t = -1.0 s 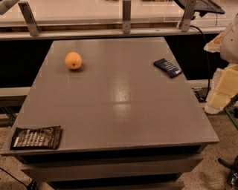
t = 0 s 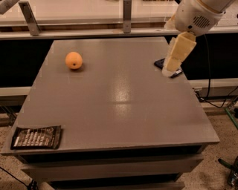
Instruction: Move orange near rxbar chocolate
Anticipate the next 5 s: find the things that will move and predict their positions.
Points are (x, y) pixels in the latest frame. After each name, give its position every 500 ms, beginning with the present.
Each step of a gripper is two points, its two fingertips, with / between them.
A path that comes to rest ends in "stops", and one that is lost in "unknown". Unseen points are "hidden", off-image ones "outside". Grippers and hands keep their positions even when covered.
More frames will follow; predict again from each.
robot gripper: (166, 73)/(165, 26) (146, 67)/(146, 22) (125, 61)/(126, 17) (109, 57)/(111, 15) (100, 55)/(106, 16) (95, 52)/(103, 17) (93, 55)/(99, 21) (88, 61)/(93, 28) (82, 67)/(87, 36) (75, 70)/(80, 41) (70, 70)/(73, 46)

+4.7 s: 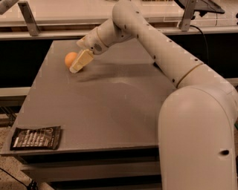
orange: (74, 61) (70, 61) (67, 62) (63, 62) (63, 63) (46, 79) (36, 96) (33, 108) (35, 111) (35, 112) (36, 114)
robot gripper: (73, 71)/(78, 43) (69, 70)/(71, 47) (65, 69)/(65, 51) (62, 68)/(59, 53) (61, 69)/(59, 54) (45, 86)/(40, 69) (37, 103)/(30, 85) (35, 116)/(27, 97) (37, 119)/(28, 99) (38, 122)/(28, 101) (48, 125)/(30, 91)

